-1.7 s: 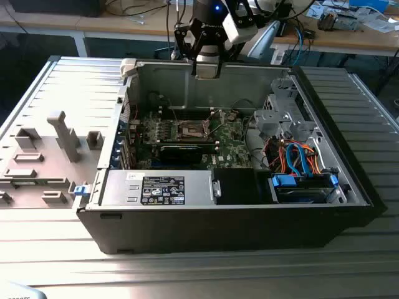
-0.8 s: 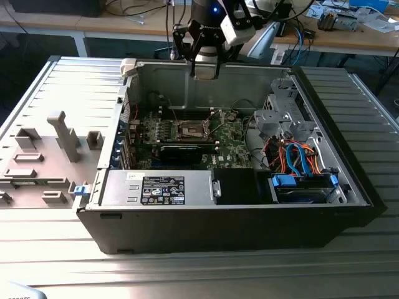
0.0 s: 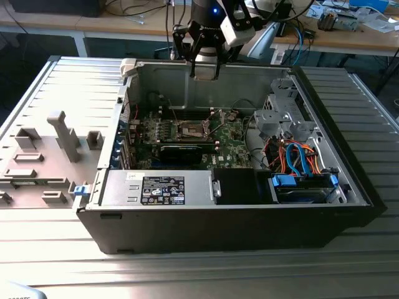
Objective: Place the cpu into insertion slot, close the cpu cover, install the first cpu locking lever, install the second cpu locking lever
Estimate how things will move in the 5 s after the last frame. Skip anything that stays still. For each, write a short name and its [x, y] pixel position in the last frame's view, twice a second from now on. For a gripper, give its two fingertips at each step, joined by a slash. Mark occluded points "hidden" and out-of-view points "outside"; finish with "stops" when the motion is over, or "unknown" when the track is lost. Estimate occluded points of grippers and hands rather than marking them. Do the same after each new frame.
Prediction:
silver CPU chip: [204, 73] [204, 75] [204, 76] [204, 78] [204, 79] stops
gripper: [214, 77]/[194, 76] [214, 78]/[194, 77] [214, 78]/[194, 77] [214, 79]/[194, 78] [214, 81]/[194, 79] [213, 83]/[194, 82] stops

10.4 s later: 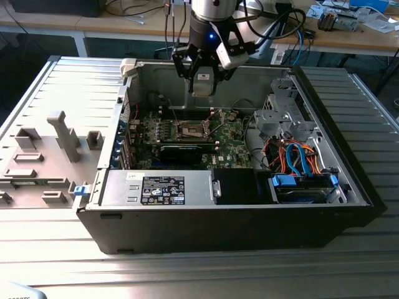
silver CPU chip: [202, 90] [202, 91] [202, 92] [202, 93] [202, 94] [202, 95] [202, 96] [202, 96] stops
gripper: [212, 93]/[193, 92] [211, 94]/[193, 93] [211, 95]/[193, 94] [211, 95]/[193, 95] [211, 96]/[193, 95] [211, 97]/[193, 96] [211, 100]/[192, 99] stops

